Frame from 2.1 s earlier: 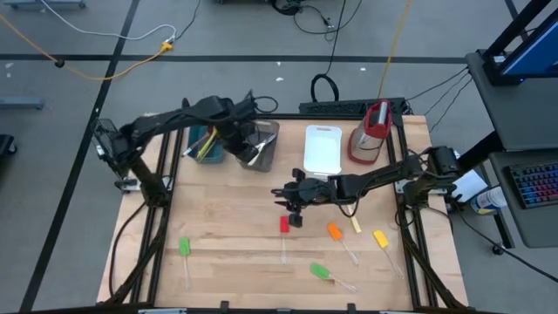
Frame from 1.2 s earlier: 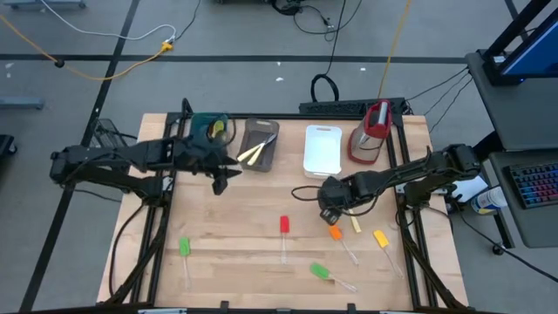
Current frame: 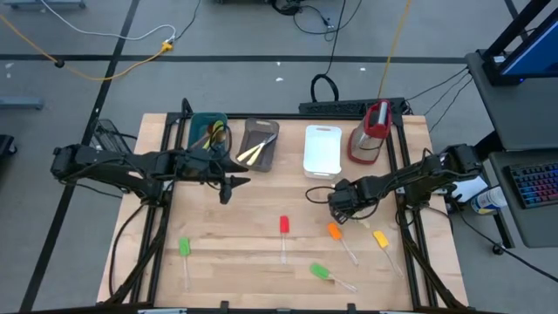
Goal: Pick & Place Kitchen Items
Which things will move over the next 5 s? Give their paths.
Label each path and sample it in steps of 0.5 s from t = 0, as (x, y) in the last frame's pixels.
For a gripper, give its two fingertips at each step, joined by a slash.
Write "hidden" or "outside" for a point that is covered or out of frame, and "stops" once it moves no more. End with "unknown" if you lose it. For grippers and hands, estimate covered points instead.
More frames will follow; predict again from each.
knife with cream handle: (349, 208) (349, 208) (348, 209) (343, 208) (326, 200) (305, 186) (287, 176) (281, 178) (283, 169) stops
robot's left gripper: (249, 170)/(251, 179) (249, 170)/(250, 179) (249, 170)/(250, 179) (249, 170)/(250, 179) (249, 179)/(249, 188) (253, 182)/(253, 193) (274, 188)/(274, 199) (280, 186)/(281, 197) (281, 178)/(283, 188) (282, 181)/(283, 187) (275, 185)/(276, 189)
robot's right gripper: (347, 207)/(351, 204) (347, 208)/(353, 204) (346, 212)/(350, 207) (347, 209)/(348, 208) (310, 198)/(311, 196) (290, 185)/(291, 183) (283, 180)/(283, 178) (280, 180)/(280, 177) (283, 171)/(283, 169) stops

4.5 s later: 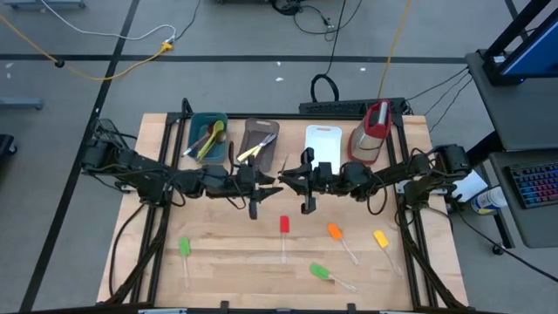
knife with cream handle: (281, 173) (285, 173) (286, 169) (271, 152) (258, 145) (255, 150) (250, 148) (248, 141) (252, 139) stops
gray bin: (258, 145) (258, 145) (258, 145) (258, 145) (258, 145) (254, 144) (250, 142) (251, 141) (253, 138) stops
robot's left gripper: (282, 181)/(283, 187) (275, 185)/(276, 189) (270, 181)/(271, 185) (255, 166)/(257, 168) (241, 160)/(244, 162) (242, 161)/(245, 163) (234, 163)/(236, 165) (236, 157)/(239, 158) (245, 159)/(249, 160) (251, 152)/(257, 155) (250, 145)/(255, 149)
robot's right gripper: (279, 175)/(279, 173) (282, 175)/(283, 172) (283, 179)/(284, 176) (283, 184)/(284, 181) (283, 183)/(284, 181) (283, 183)/(284, 181) (283, 183)/(284, 181) (284, 184)/(285, 182) (284, 185)/(285, 182) (284, 185)/(285, 182) (285, 191)/(286, 187)

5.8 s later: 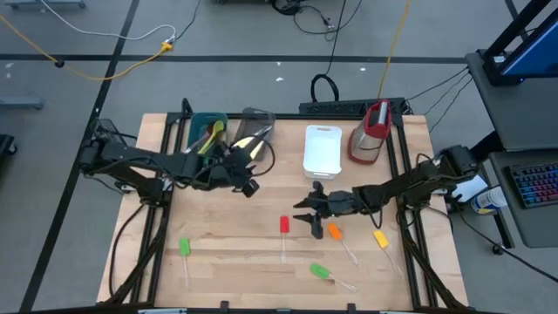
yellow spatula: (388, 252) (388, 252) (388, 252) (389, 252) (393, 250) (393, 249) (373, 227) (332, 214) (321, 167) (324, 162) (327, 157)
robot's right gripper: (293, 216)/(293, 208) (337, 229)/(341, 223) (382, 233)/(389, 228) (377, 239)/(384, 235) (385, 231)/(386, 231) (381, 233)/(381, 233) (356, 220)/(356, 220) (323, 200)/(323, 200) (319, 151)/(319, 151) (330, 131)/(330, 131) (331, 144)/(331, 144)

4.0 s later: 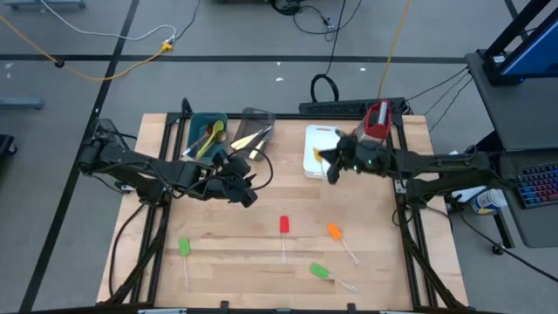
yellow spatula: (321, 167) (324, 162) (327, 157) (330, 152) stops
robot's left gripper: (251, 167)/(256, 173) (251, 167)/(256, 173) (252, 167)/(256, 173) (252, 167)/(256, 173) (252, 173)/(256, 180) (238, 186)/(242, 193) (215, 195)/(219, 201) (188, 219)/(194, 222) (186, 235)/(193, 237) (177, 246)/(185, 247) (177, 249)/(185, 249)
robot's right gripper: (319, 151)/(319, 151) (330, 131)/(330, 131) (331, 144)/(331, 144) (327, 148)/(330, 146) (312, 144)/(316, 139) (303, 180)/(304, 173) (304, 198)/(305, 188) stops

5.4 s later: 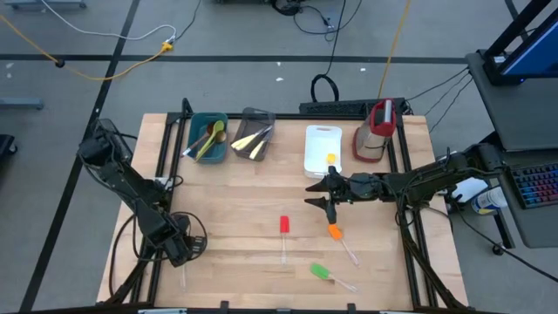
green spatula: (184, 262) (184, 261) (186, 255) (197, 242) (217, 233) (239, 221) (251, 210) (258, 199) (261, 191) (262, 187) (262, 186)
robot's left gripper: (182, 249)/(190, 250) (186, 247)/(188, 247) (189, 246)/(190, 246) (207, 235)/(207, 235) (223, 226)/(223, 226) (243, 215)/(244, 215) (253, 204)/(253, 204) (261, 193)/(262, 194) (263, 185)/(263, 186) (263, 181)/(263, 182) (263, 180)/(263, 181)
robot's right gripper: (304, 199)/(305, 190) (304, 199)/(305, 190) (304, 198)/(305, 189) (304, 198)/(305, 189) (304, 198)/(305, 189) (303, 191)/(305, 183) (297, 192)/(298, 184) (291, 195)/(292, 186) (290, 193)/(292, 185) (291, 191)/(292, 183) (287, 189)/(289, 182)

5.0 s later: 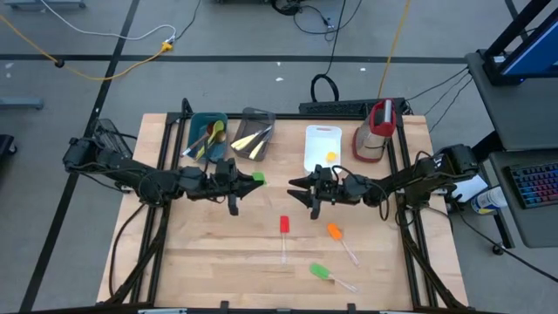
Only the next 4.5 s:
robot's right gripper: (287, 189)/(289, 182) (283, 190)/(284, 181) (268, 194)/(270, 186) (262, 196)/(263, 187) (262, 192)/(263, 191) (263, 192)/(263, 192) (263, 189)/(263, 188) (263, 185)/(263, 185) stops

